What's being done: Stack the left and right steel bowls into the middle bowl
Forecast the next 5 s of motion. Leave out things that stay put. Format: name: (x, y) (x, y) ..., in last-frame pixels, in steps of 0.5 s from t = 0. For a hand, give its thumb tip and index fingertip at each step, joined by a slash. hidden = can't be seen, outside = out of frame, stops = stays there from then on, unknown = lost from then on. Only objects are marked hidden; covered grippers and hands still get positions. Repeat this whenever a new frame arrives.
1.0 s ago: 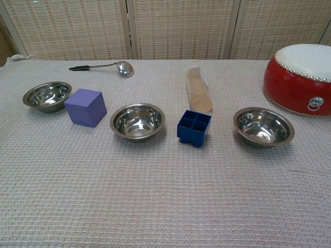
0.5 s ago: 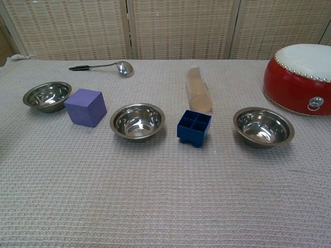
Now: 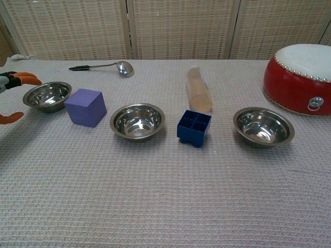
steel bowl: (48, 97) (48, 97) (51, 97) (55, 77) (100, 74) (136, 109) (138, 120) stops
steel bowl: (264, 128) (264, 128) (264, 128) (264, 128) (264, 128) (264, 128) (264, 128) (264, 128) (263, 127) (256, 118) (216, 101)
left robot hand: (23, 114)/(41, 84) (45, 116)/(57, 101) (41, 103)/(45, 96) (39, 79)/(42, 75) (83, 77)/(85, 72) (120, 110)/(123, 106) (107, 124)/(128, 92) (66, 124)/(89, 83) (31, 119)/(52, 76) (14, 111)/(32, 66) (0, 105)/(17, 59)
right robot hand: outside outside outside outside outside outside outside outside (290, 149)/(275, 131) (271, 127)/(267, 123) (234, 102)/(230, 97)

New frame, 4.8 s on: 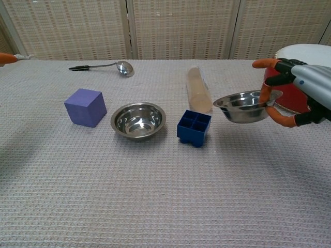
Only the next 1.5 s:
steel bowl: (248, 106) (169, 94) (141, 113) (138, 119)
right robot hand: (267, 107)/(263, 103) (185, 94)/(181, 89) (154, 113)/(144, 105) (192, 127)/(170, 75)

